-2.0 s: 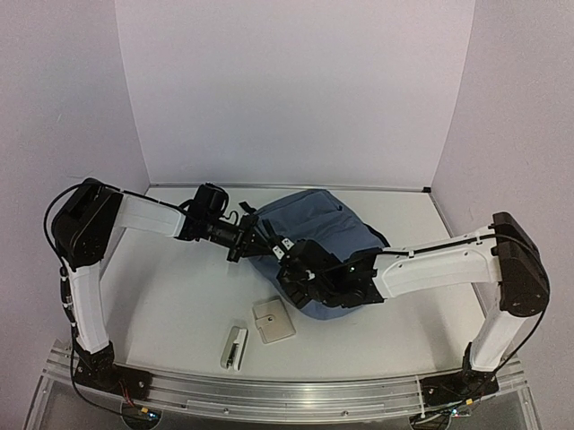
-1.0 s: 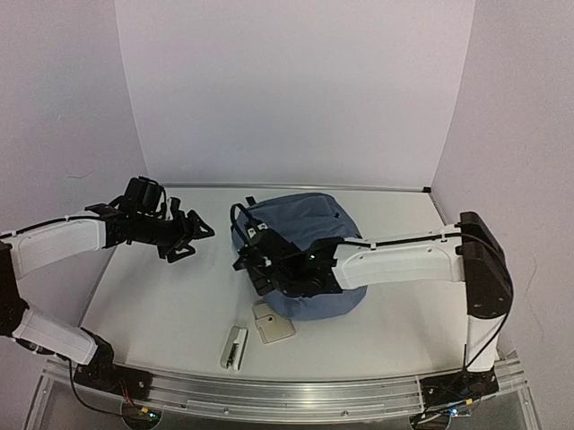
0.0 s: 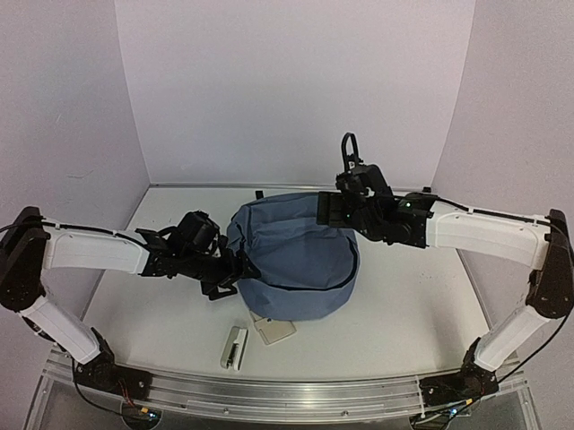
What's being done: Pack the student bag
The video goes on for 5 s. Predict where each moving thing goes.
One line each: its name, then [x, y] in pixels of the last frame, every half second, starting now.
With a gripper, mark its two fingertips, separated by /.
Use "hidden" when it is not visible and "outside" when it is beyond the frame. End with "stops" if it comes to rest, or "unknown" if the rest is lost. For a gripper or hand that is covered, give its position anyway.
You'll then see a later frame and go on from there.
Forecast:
blue backpack: [293, 255] [287, 255] [238, 253] [238, 253] [238, 253] [248, 250] [282, 247] [285, 259] stops
robot's left gripper: [237, 290]/[260, 274] [235, 266]/[235, 266] [160, 223]/[174, 212] [160, 266]/[177, 246] [181, 277]/[185, 272] [185, 257]/[185, 256] [221, 221]/[223, 220] [184, 213]/[207, 204] [210, 230]/[231, 222] [224, 235]/[245, 226] [229, 239]/[250, 231]
robot's right gripper: [320, 203]/[357, 205] [324, 218]/[359, 220] [321, 218]/[356, 221] [318, 220]/[341, 224] [308, 222]/[317, 224] [325, 233]/[325, 233] [335, 268]/[335, 268] [312, 239]/[335, 238] [288, 267]/[305, 263] [282, 270]/[293, 267] [281, 273]/[291, 270]

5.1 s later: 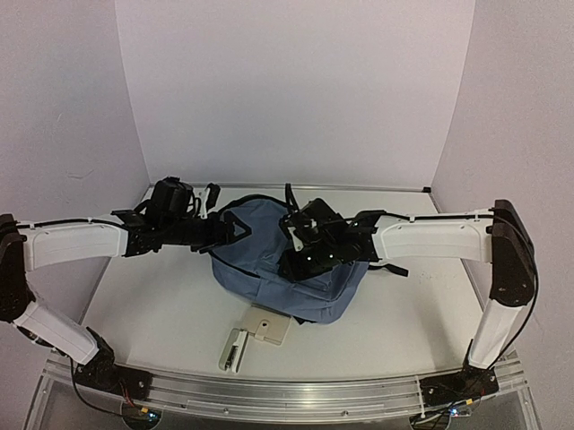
robot's left gripper: [229, 239]/[250, 232] [245, 250]/[264, 246] [261, 253]/[278, 254] [271, 257]/[275, 258] [274, 257]/[275, 257] [272, 257]/[273, 257] [269, 259]/[269, 259] [266, 256]/[267, 256] [260, 259]/[266, 259] [268, 225]/[289, 225] [271, 242]/[294, 245]
robot's right gripper: [281, 273]/[292, 270] [290, 268]/[290, 268] [289, 262]/[289, 262] [288, 258]/[288, 258] [295, 240]/[295, 240] [310, 226]/[310, 226] [320, 206]/[320, 206] [320, 213]/[320, 213] [320, 200]/[334, 201] [345, 189]/[369, 196] [356, 212]/[380, 220]

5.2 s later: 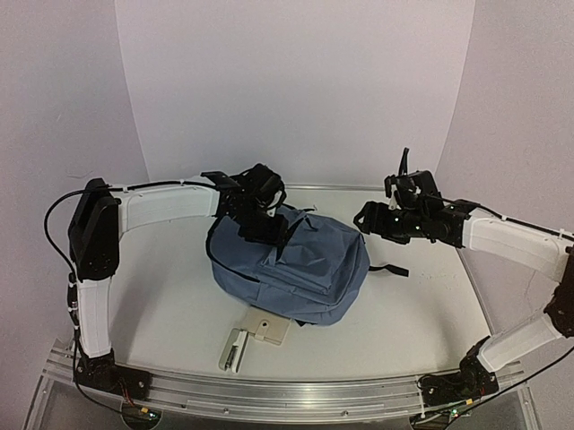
blue backpack: [288, 262] [287, 262] [284, 262] [273, 259] [264, 256] stops
robot's left gripper: [269, 240]/[286, 243] [265, 241]/[274, 242] [270, 244]/[270, 244] [256, 246]/[257, 246] [251, 248]/[251, 247] stops
robot's right gripper: [356, 220]/[380, 228] [358, 234]/[382, 242] [351, 270]/[362, 275] [337, 249]/[337, 250] [334, 215]/[356, 218] [269, 228]/[295, 220] [264, 249]/[288, 237] [273, 243]/[292, 235] [285, 220]/[286, 220] [270, 227]/[284, 224] [261, 239]/[281, 233]

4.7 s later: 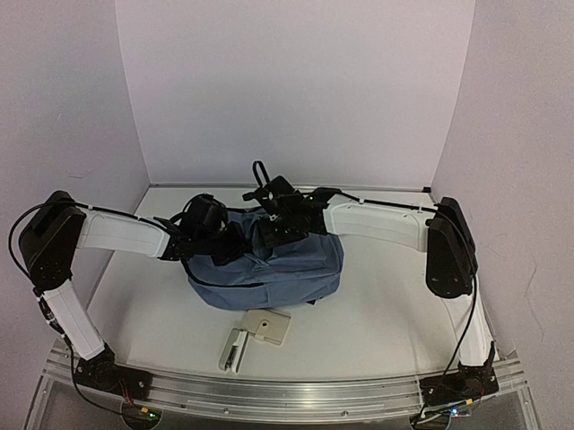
robot's left gripper: [251, 247]/[251, 247] [251, 247]/[251, 247] [251, 247]/[251, 247] [251, 246]/[251, 246] [251, 244]/[251, 244] [252, 244]/[252, 244] [233, 243]/[248, 234] [212, 234]/[232, 224] [197, 256]/[218, 244] [203, 287]/[221, 274] [203, 284]/[222, 270]
robot's right gripper: [267, 236]/[284, 232] [258, 241]/[279, 234] [268, 243]/[286, 236] [274, 241]/[274, 241] [277, 219]/[277, 219] [284, 222]/[285, 222] [289, 217]/[290, 217] [267, 211]/[294, 209] [267, 262]/[285, 251] [288, 333]/[303, 334] [279, 327]/[288, 333]

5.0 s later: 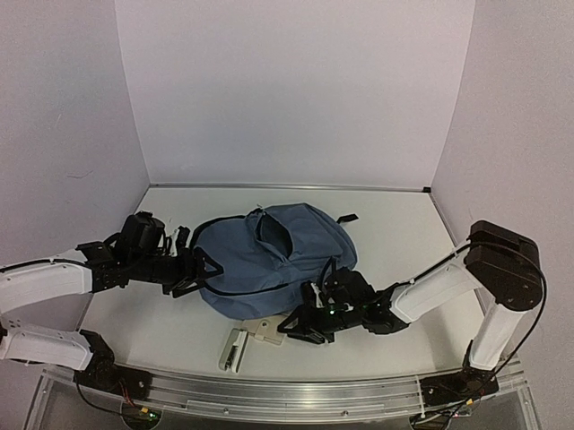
beige wallet: [266, 325] [266, 325] [266, 325] [264, 325] [277, 322] [301, 299] [294, 244] [282, 239] [278, 241] [269, 236] [238, 234]
robot's left gripper: [203, 284]/[222, 270] [203, 282]/[221, 269] [202, 280]/[220, 267] [201, 282]/[220, 269] [200, 277]/[217, 263] [209, 274]/[227, 261] [246, 249]/[258, 236] [263, 245]/[269, 232] [267, 238]/[266, 232] [253, 233]/[253, 231] [226, 237]/[228, 235]
robot's right gripper: [279, 328]/[288, 333] [278, 325]/[285, 330] [283, 327]/[291, 333] [277, 326]/[284, 331] [289, 326]/[289, 326] [312, 301]/[312, 301] [312, 242]/[312, 242] [296, 239]/[296, 239] [291, 238]/[291, 238] [291, 243]/[291, 243] [285, 230]/[307, 234]

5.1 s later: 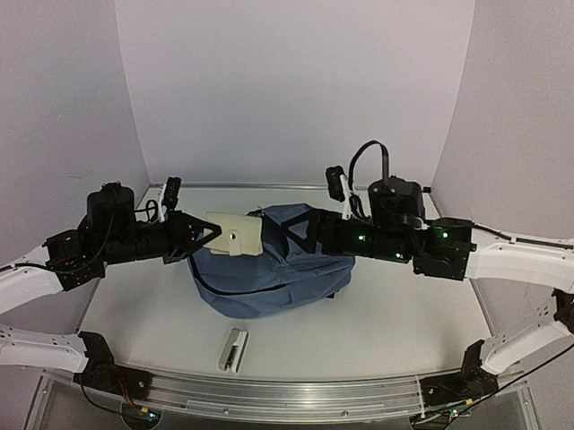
beige wallet: [233, 234] [212, 230] [222, 224] [235, 224] [248, 225] [256, 216] [261, 226] [262, 232] [266, 235] [283, 234] [280, 236]
robot's left gripper: [218, 233]/[219, 231] [198, 229]/[201, 226] [209, 222]/[211, 219] [219, 218]/[221, 215] [235, 223]/[238, 220] [243, 213]/[245, 210] [251, 227]/[253, 224] [258, 233]/[260, 230] [251, 237]/[253, 234] [273, 235]/[276, 232] [260, 239]/[274, 226]
robot's right gripper: [283, 227]/[307, 231] [278, 233]/[305, 228] [277, 237]/[299, 230] [288, 236]/[293, 235] [291, 231]/[291, 231] [290, 232]/[290, 232] [290, 230]/[290, 230] [292, 229]/[293, 229] stops

